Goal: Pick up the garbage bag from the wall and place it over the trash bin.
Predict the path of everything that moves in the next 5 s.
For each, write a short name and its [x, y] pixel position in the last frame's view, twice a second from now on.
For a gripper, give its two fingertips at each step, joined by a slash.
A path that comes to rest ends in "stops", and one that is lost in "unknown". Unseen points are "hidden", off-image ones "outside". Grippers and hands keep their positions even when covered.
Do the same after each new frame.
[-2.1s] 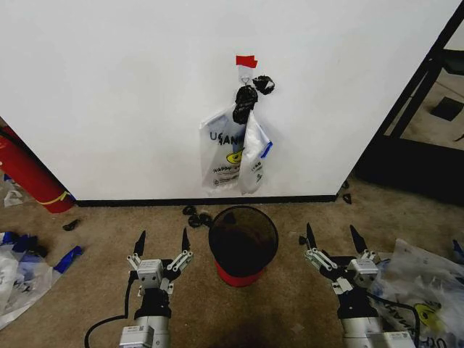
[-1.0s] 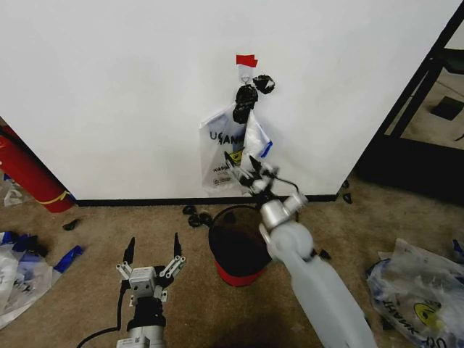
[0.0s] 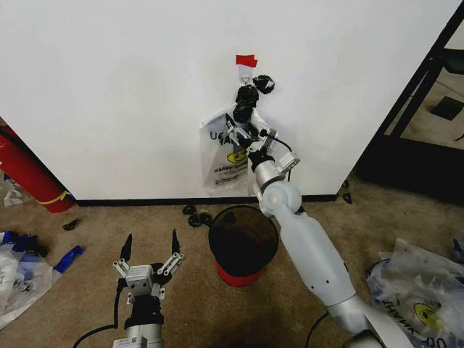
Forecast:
translucent plastic bag with blue handles: [248, 151] [247, 151] [246, 151] [247, 151] [247, 150] [248, 146] [254, 152] [258, 163] [260, 174] [268, 181] [284, 185]
robot's left gripper: [133, 235]/[173, 231] [132, 235]/[173, 231] [131, 235]/[172, 231] [130, 235]/[171, 230] [133, 235]/[174, 231] [136, 235]/[177, 231] [138, 234]/[178, 230] [139, 233]/[179, 229] stops
robot's right gripper: [248, 122]/[229, 115] [244, 114]/[228, 107] [240, 110]/[234, 108] [242, 110]/[242, 109] [248, 144]/[248, 144] [258, 173]/[258, 173] [267, 194]/[267, 194] [272, 228]/[272, 228] [273, 257]/[273, 257] [284, 273]/[284, 273] [313, 284]/[312, 284]

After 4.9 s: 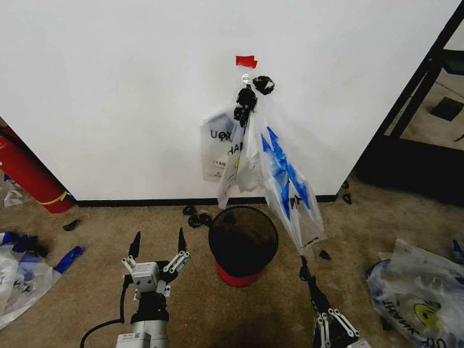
translucent plastic bag with blue handles: [286, 186] [275, 183] [265, 180] [261, 178] [265, 178] [266, 177] [265, 176] [260, 176] [257, 177] stops
robot's left gripper: [141, 233]/[180, 230] [156, 209]/[194, 210] [193, 176]/[228, 188] [246, 172]/[280, 191] [252, 173]/[278, 189] [253, 177]/[275, 190] [254, 176]/[263, 181] [252, 173]/[252, 173] [252, 176]/[252, 176] stops
robot's right gripper: [311, 284]/[311, 284] [297, 259]/[297, 260] [275, 241]/[275, 241] [275, 242]/[275, 242] [286, 240]/[285, 240] [288, 238]/[288, 238] [290, 238]/[290, 238] [294, 238]/[294, 238] [318, 222]/[297, 228] [311, 173]/[282, 190] [276, 164]/[253, 184]

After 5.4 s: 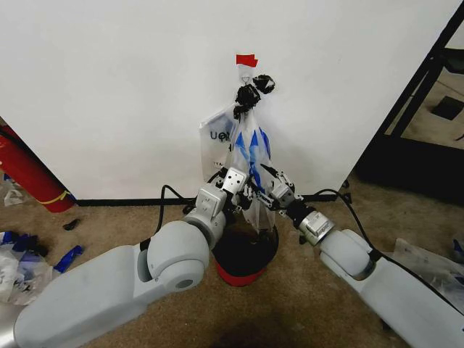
translucent plastic bag with blue handles: [254, 177] [255, 176] [260, 168] [254, 181] [247, 194] [239, 205] [228, 209] [228, 216] [239, 220] [244, 225] [245, 231]
robot's left gripper: [250, 175]/[250, 175] [249, 175]/[249, 175] [227, 170]/[227, 170] [211, 186]/[211, 186] [205, 188]/[205, 188] [186, 188]/[186, 188] [176, 189]/[177, 189] [181, 199]/[182, 199] [195, 206]/[195, 206] [208, 227]/[208, 227] [196, 241]/[196, 241]
robot's right gripper: [262, 168]/[250, 179] [260, 175]/[260, 175] [294, 162]/[294, 162] [305, 193]/[305, 193] [313, 185]/[313, 185] [290, 180]/[290, 180] [275, 189]/[275, 189] [271, 204]/[271, 204] [283, 217]/[283, 217] [291, 227]/[291, 227] [286, 243]/[286, 243]

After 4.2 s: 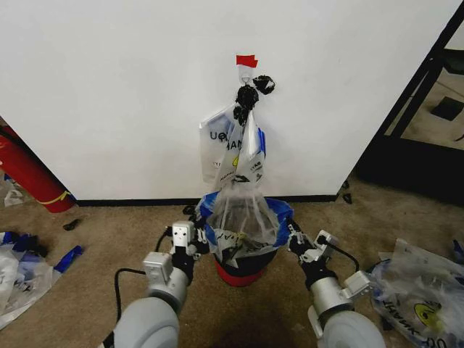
translucent plastic bag with blue handles: [243, 222] [244, 227] [246, 233] [245, 239] [245, 244] stops
robot's left gripper: [204, 217]/[204, 217] [202, 230]/[203, 230] [195, 243]/[195, 243] [191, 249]/[191, 249] [192, 255]/[192, 255] [194, 251]/[194, 251] [195, 249]/[195, 249] [197, 248]/[197, 248] [193, 255]/[193, 255] [179, 257]/[192, 260] [167, 266]/[198, 273]
robot's right gripper: [288, 218]/[288, 218] [285, 231]/[285, 231] [293, 246]/[293, 246] [290, 259]/[290, 259] [290, 254]/[289, 254] [290, 244]/[290, 244] [291, 243]/[291, 243] [288, 245]/[288, 245] [290, 244]/[289, 244] [296, 248]/[287, 245] [322, 258]/[297, 252]

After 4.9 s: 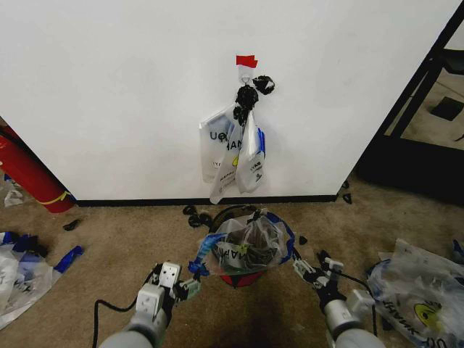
translucent plastic bag with blue handles: [245, 244] [245, 244] [246, 244] [245, 244] [244, 243] [241, 241] [237, 242] [231, 244] [236, 247] stops
black mesh trash bin with red base: [243, 244] [243, 244] [243, 244] [243, 244] [242, 244] [240, 243] [232, 240] [224, 241] [228, 243] stops
robot's left gripper: [169, 262]/[198, 269] [168, 242]/[202, 247] [183, 205]/[211, 213] [201, 199]/[223, 209] [209, 208]/[226, 216] [213, 213]/[219, 215] [209, 214]/[210, 214] [196, 230]/[197, 229] [197, 239]/[198, 238] [197, 241]/[204, 237] [179, 231]/[202, 223]
robot's right gripper: [316, 254]/[295, 249] [340, 253]/[313, 247] [361, 239]/[326, 239] [368, 242]/[329, 247] [372, 243]/[332, 247] [371, 244]/[331, 247] [371, 244]/[332, 246] [364, 241]/[326, 243] [365, 240]/[328, 242] [365, 238]/[327, 240] [357, 233]/[319, 235]

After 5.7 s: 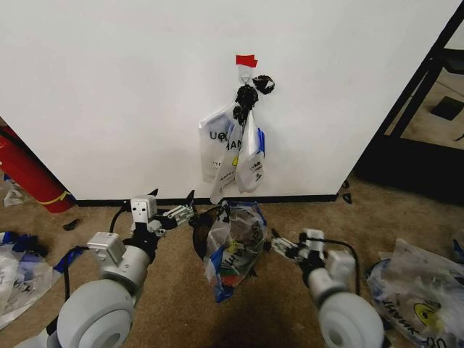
translucent plastic bag with blue handles: [235, 246] [235, 246] [235, 246] [235, 246] [235, 247] [235, 247] [245, 249] [256, 252] [258, 245] [258, 238] [259, 239]
black mesh trash bin with red base: [227, 243] [227, 243] [227, 243] [227, 243] [225, 245] [224, 244] [234, 247] [246, 251] [248, 247] [248, 241] [249, 241]
robot's left gripper: [158, 191]/[191, 192] [154, 197]/[187, 197] [157, 202]/[188, 202] [157, 204]/[188, 203] [156, 204]/[187, 203] [158, 206]/[189, 205] [181, 208]/[212, 212] [230, 202]/[259, 215] [231, 209]/[258, 218] [234, 207]/[254, 213] [240, 211]/[244, 212]
robot's right gripper: [302, 232]/[274, 229] [276, 238]/[249, 231] [277, 249]/[250, 240] [269, 248]/[251, 242] [258, 246]/[254, 245] [254, 244]/[254, 244] [263, 243]/[263, 243] [278, 245]/[278, 245] [279, 236]/[279, 236] [279, 231]/[278, 230] [279, 231]/[279, 230]

